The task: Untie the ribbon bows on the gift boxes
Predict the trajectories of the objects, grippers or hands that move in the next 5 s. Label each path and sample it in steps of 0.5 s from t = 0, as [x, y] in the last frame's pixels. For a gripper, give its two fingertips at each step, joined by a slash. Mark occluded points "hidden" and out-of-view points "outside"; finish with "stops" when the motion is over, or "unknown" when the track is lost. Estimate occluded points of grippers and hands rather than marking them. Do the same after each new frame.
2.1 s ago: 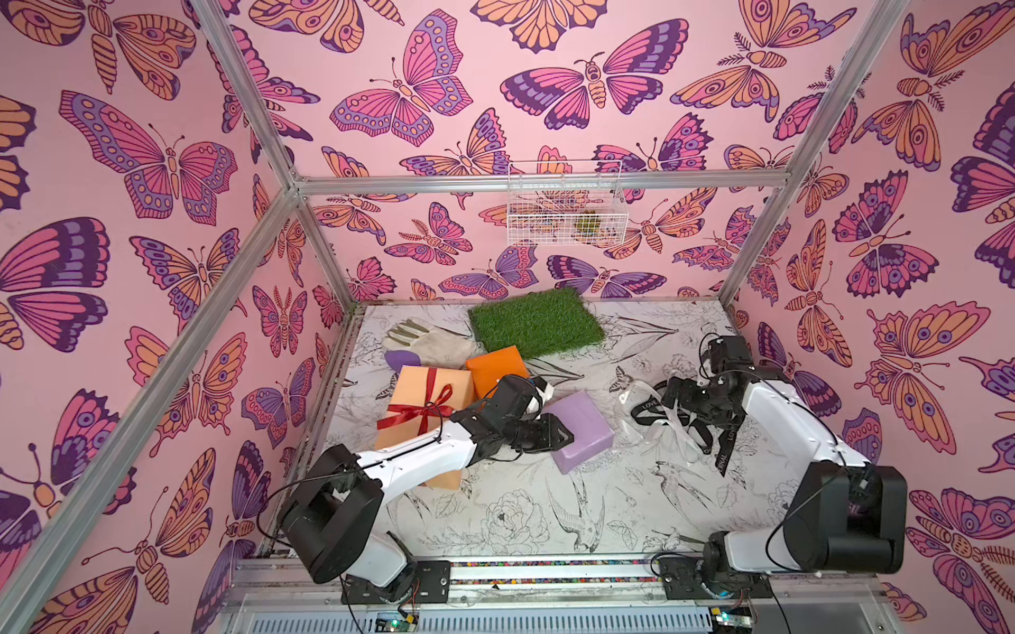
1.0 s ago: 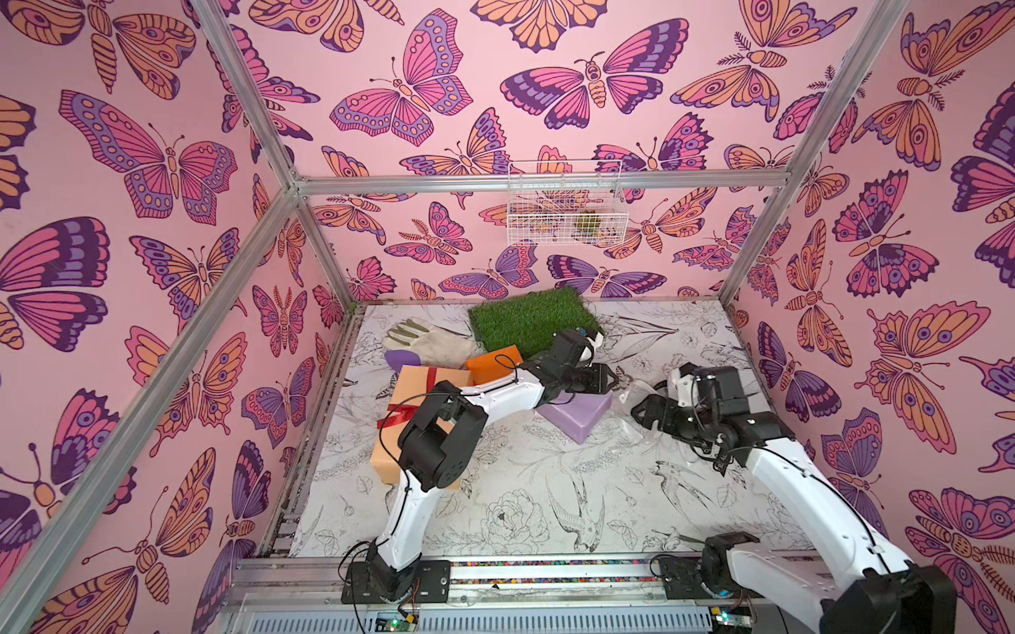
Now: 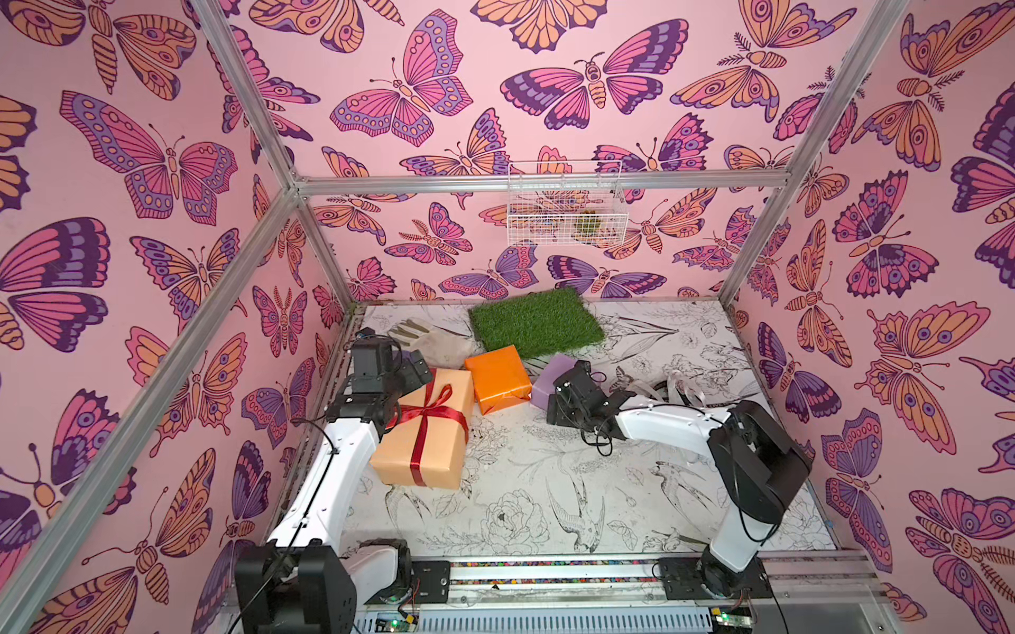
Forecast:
large peach gift box: [425, 426] [450, 433] [491, 443] [515, 451] [527, 452] stops
red ribbon: [423, 415] [449, 423] [488, 432] [513, 441] [527, 441] [526, 441] [525, 441] [526, 441] [529, 440] stops
lilac gift box: [565, 387] [563, 375] [578, 366] [599, 361] [614, 358] stops
orange gift box: [500, 379] [501, 377] [516, 376] [537, 377] [553, 377] stops
left gripper: [430, 379]/[425, 371] [440, 413]/[437, 404] [473, 438]/[470, 430] [497, 438]/[495, 430] [508, 438]/[506, 429] [505, 455]/[504, 446] [506, 461]/[506, 452] [507, 464]/[507, 454] [495, 459]/[494, 450] [479, 452]/[477, 444] [463, 445]/[460, 437]
right gripper: [549, 417]/[550, 406] [543, 409]/[546, 399] [518, 425]/[523, 416] [537, 437]/[541, 428] [556, 435]/[560, 426] [547, 429]/[550, 423] [555, 428]/[557, 422] [558, 428]/[559, 422] [573, 424]/[574, 418] [591, 420]/[592, 412] [609, 415]/[611, 407]

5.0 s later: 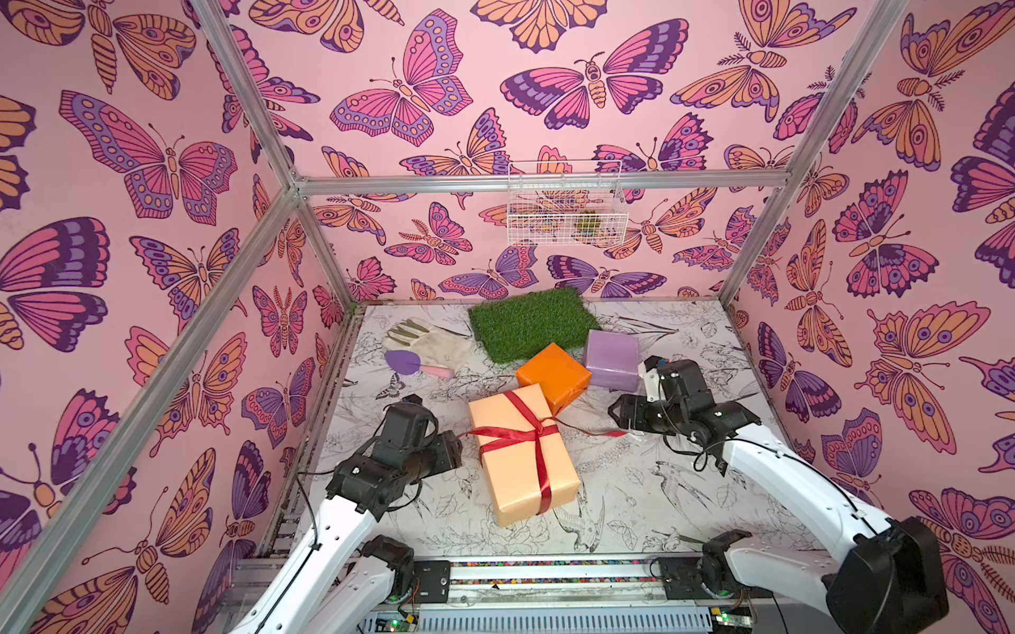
red ribbon: [536, 439] [534, 440] [536, 439] [552, 437] [572, 439] [581, 440] [582, 443] [583, 444] [582, 444] [569, 431] [565, 433]
left gripper: [463, 445]/[460, 437] [505, 457]/[503, 449] [523, 456]/[521, 448] [522, 451]/[521, 443] [522, 450]/[520, 442] [523, 450]/[521, 442] [525, 450]/[523, 442] [521, 449]/[519, 441] [502, 452]/[500, 442] [493, 456]/[488, 443] [499, 431]/[495, 419]
right gripper: [609, 415]/[611, 407] [561, 439]/[564, 431] [543, 446]/[547, 439] [587, 455]/[589, 449] [640, 480]/[643, 468] [642, 468]/[645, 448] [621, 443]/[623, 430] [571, 418]/[574, 411] [555, 388]/[558, 383] [508, 352]/[511, 347] [520, 377]/[525, 369]

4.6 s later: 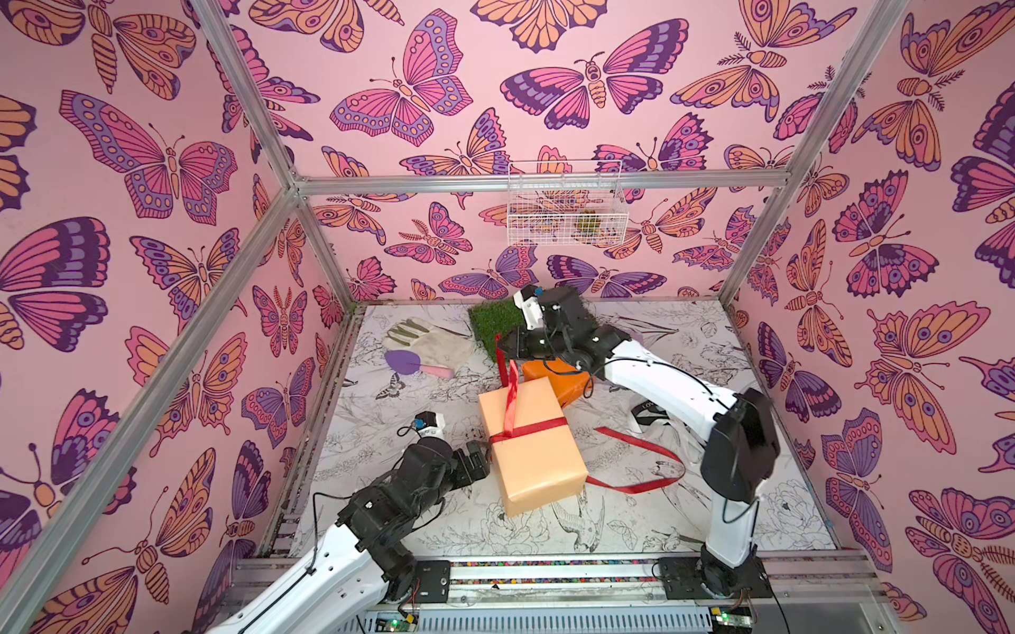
large peach gift box: [533, 445] [533, 445] [533, 445] [538, 446] [547, 447] [554, 449] [555, 449] [556, 449] [558, 449] [554, 448] [544, 447]
left gripper: [492, 456]/[487, 444] [501, 424]/[497, 413] [510, 392]/[508, 382] [510, 397]/[513, 384] [504, 427]/[514, 408] [501, 451]/[516, 427] [510, 445]/[521, 424] [514, 446]/[523, 428] [513, 452]/[521, 434] [510, 449]/[519, 431] [503, 439]/[517, 416]
right gripper: [496, 344]/[500, 339] [526, 386]/[531, 377] [556, 427]/[563, 414] [569, 438]/[579, 424] [572, 429]/[585, 416] [575, 423]/[590, 410] [580, 431]/[589, 416] [566, 441]/[568, 425] [545, 450]/[541, 433] [544, 447]/[544, 433] [533, 436]/[545, 422]

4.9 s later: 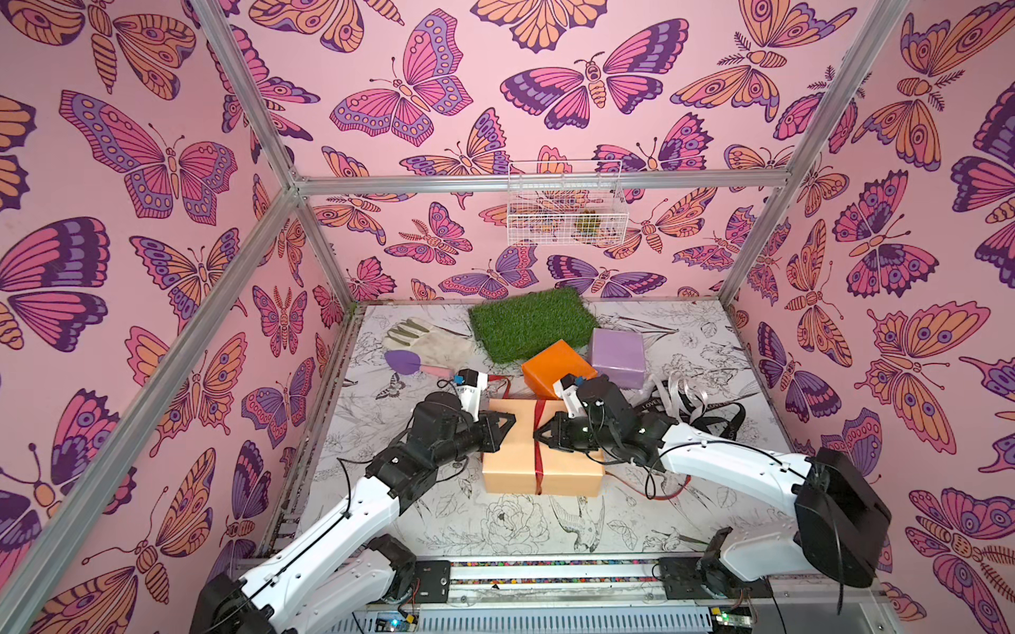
left gripper: [501, 439]/[515, 415] [513, 438]/[522, 421] [520, 438]/[527, 425] [514, 441]/[520, 426] [516, 441]/[523, 427] [528, 445]/[539, 430] [534, 445]/[546, 429] [539, 442]/[548, 427] [540, 441]/[551, 427] [527, 439]/[538, 424] [514, 437]/[525, 422]
right gripper: [533, 436]/[546, 422] [532, 434]/[540, 425] [531, 429]/[536, 424] [532, 412]/[536, 408] [533, 413]/[537, 408] [531, 409]/[536, 405] [540, 387]/[546, 381] [560, 378]/[569, 370] [565, 417]/[574, 407] [562, 433]/[565, 419] [558, 449]/[557, 431]

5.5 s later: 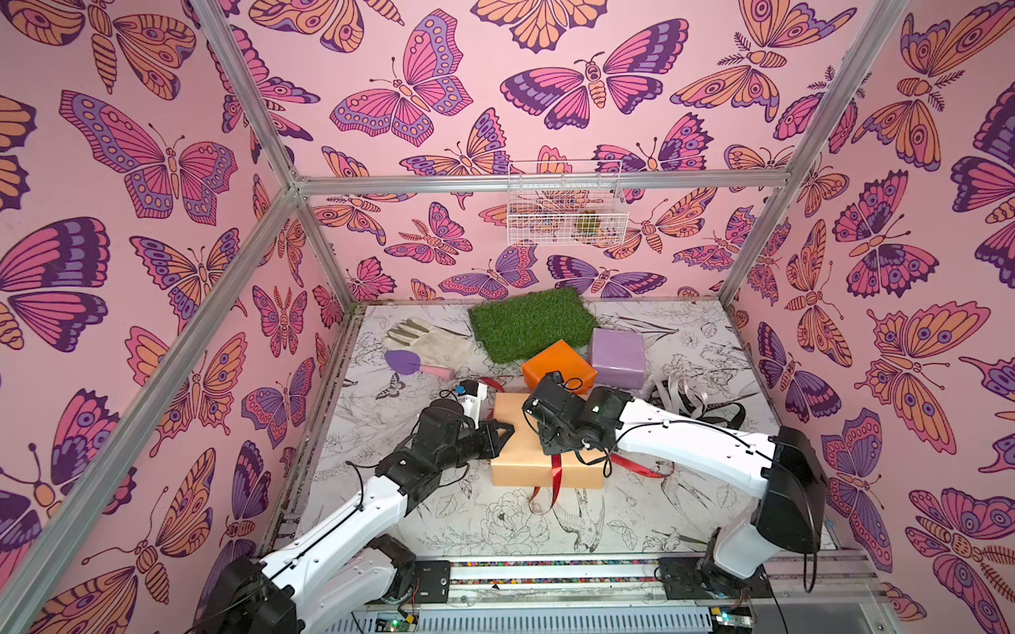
red ribbon: [566, 450] [560, 450] [553, 449] [552, 449] [550, 450] [548, 450] [547, 450] [542, 447] [549, 441] [556, 423] [562, 406]
left gripper: [504, 442]/[515, 426] [504, 442]/[515, 426] [520, 433]/[530, 418] [534, 424]/[543, 411] [539, 420]/[547, 404] [538, 417]/[548, 403] [542, 412]/[552, 398] [544, 407]/[553, 393] [539, 422]/[553, 407] stops
right gripper: [546, 449]/[542, 433] [542, 444]/[542, 426] [531, 431]/[541, 422] [531, 429]/[541, 420] [535, 428]/[546, 419] [530, 430]/[539, 422] [533, 441]/[541, 434] [528, 436]/[536, 430] [541, 437]/[546, 433] [557, 391]/[562, 386] [574, 345]/[578, 340]

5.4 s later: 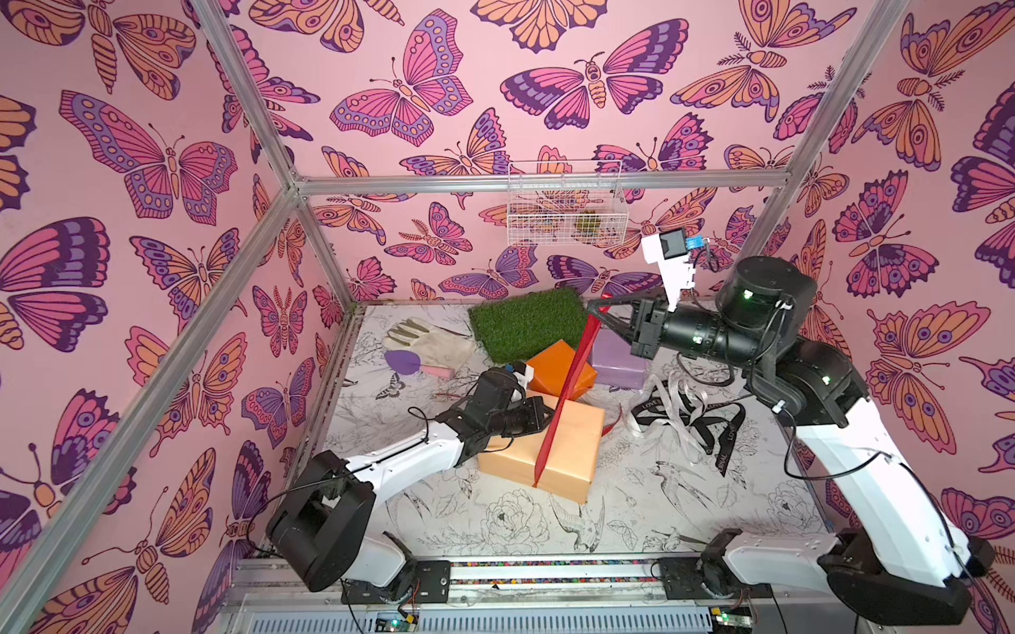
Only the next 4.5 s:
red ribbon: [568, 391] [565, 403] [558, 411] [551, 418] [553, 414] [556, 419] [564, 416] [573, 407] [569, 412] [563, 422]
left gripper: [550, 423]/[557, 411] [532, 414]/[546, 396] [538, 417]/[559, 397] [549, 402]/[567, 386] [529, 425]/[548, 405] [553, 400]/[548, 377] [561, 387]/[559, 373] [566, 385]/[566, 378] stops
right gripper: [587, 307]/[592, 303] [570, 323]/[575, 318] [555, 335]/[560, 330] [555, 344]/[560, 338] [556, 345]/[561, 339] [550, 359]/[555, 353] [555, 367]/[560, 362] [580, 349]/[587, 341] [595, 369]/[611, 360] [582, 403]/[607, 395]

